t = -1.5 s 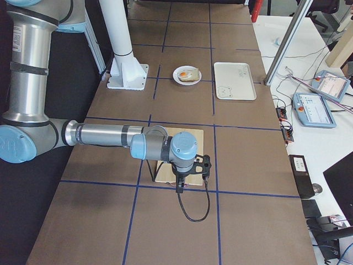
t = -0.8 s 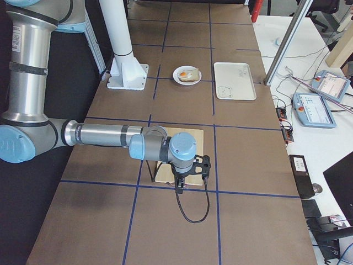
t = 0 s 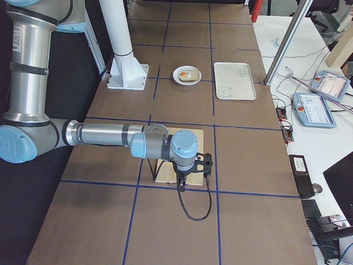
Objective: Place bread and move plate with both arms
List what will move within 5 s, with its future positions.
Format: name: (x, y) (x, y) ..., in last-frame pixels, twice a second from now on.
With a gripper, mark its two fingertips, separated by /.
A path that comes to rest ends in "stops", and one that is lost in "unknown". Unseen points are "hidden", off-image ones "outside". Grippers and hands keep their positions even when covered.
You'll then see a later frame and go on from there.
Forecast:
robot's right gripper: (183, 167)/(181, 187) (186, 165)/(184, 185) (189, 161)/(188, 181) (190, 155)/(187, 174) (184, 148)/(181, 165) (183, 144)/(180, 159) (182, 145)/(180, 159) (181, 150)/(178, 164) stops

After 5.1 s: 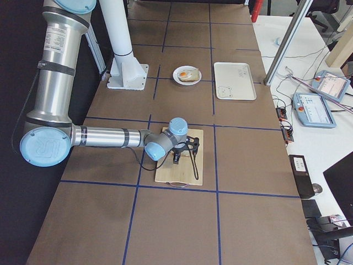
plain bread slice: (180, 151) (181, 151) (184, 146) (192, 130) (201, 115) (201, 99) (195, 84) (190, 74) (189, 73) stops
robot's right gripper: (179, 151)/(177, 161) (179, 151)/(178, 159) (179, 152)/(179, 155) (181, 147)/(181, 147) (191, 126)/(191, 127) (201, 93)/(201, 94) (193, 76)/(193, 76) (189, 71)/(189, 72) (186, 73)/(186, 74) (185, 75)/(185, 76) (190, 71)/(190, 80)

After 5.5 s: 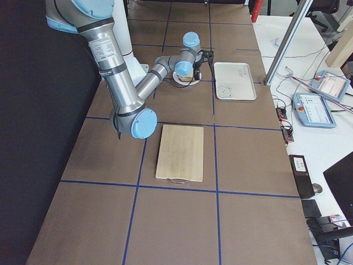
robot's left gripper: (207, 2)/(206, 7) (206, 17)/(206, 19) (203, 30)/(204, 30) (196, 45)/(199, 44) (188, 57)/(190, 56) (185, 64)/(186, 64) (185, 67)/(186, 67) stops
robot's right gripper: (199, 67)/(198, 79) (200, 76)/(201, 87) (201, 95)/(205, 107) (200, 116)/(204, 131) (202, 126)/(203, 143) (203, 130)/(204, 146) (203, 134)/(205, 151) (203, 136)/(205, 153) (204, 137)/(206, 154) (203, 138)/(206, 156) (203, 140)/(205, 157)

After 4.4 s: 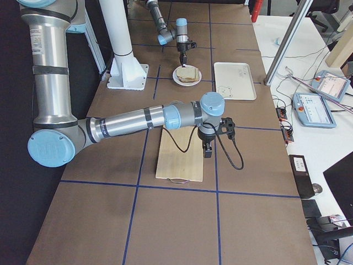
plain bread slice: (188, 73) (188, 72) (190, 71) (204, 65) (217, 67) (231, 69) (237, 70) stops
white round plate with food: (187, 76) (188, 75) (189, 74) (202, 68) (216, 69) (229, 71) (236, 73) stops
robot's left gripper: (184, 70)/(184, 70) (184, 68)/(184, 68) (187, 65)/(188, 64) (198, 62)/(199, 61) (214, 67)/(215, 66) (227, 68)/(228, 68) (227, 69)/(227, 69) (222, 69)/(229, 65) (224, 54)/(232, 52) (225, 28)/(230, 28) (223, 8)/(225, 11)
robot's right gripper: (203, 138)/(206, 155) (203, 139)/(206, 157) (203, 142)/(205, 160) (201, 145)/(203, 163) (199, 148)/(201, 165) (199, 148)/(201, 166) (199, 148)/(201, 165) (199, 148)/(201, 165) (199, 148)/(201, 166) (197, 150)/(199, 168) (189, 157)/(192, 176)

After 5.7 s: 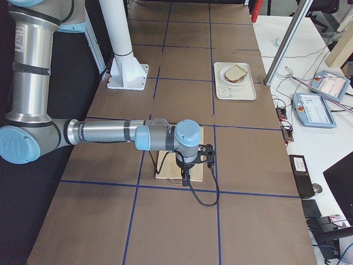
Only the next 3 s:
robot's left gripper: outside/(215, 2) outside/(201, 1) outside stops
robot's right gripper: (184, 163)/(185, 182) (183, 163)/(184, 182) (183, 163)/(184, 182) (183, 164)/(183, 183) (180, 167)/(180, 187) stops

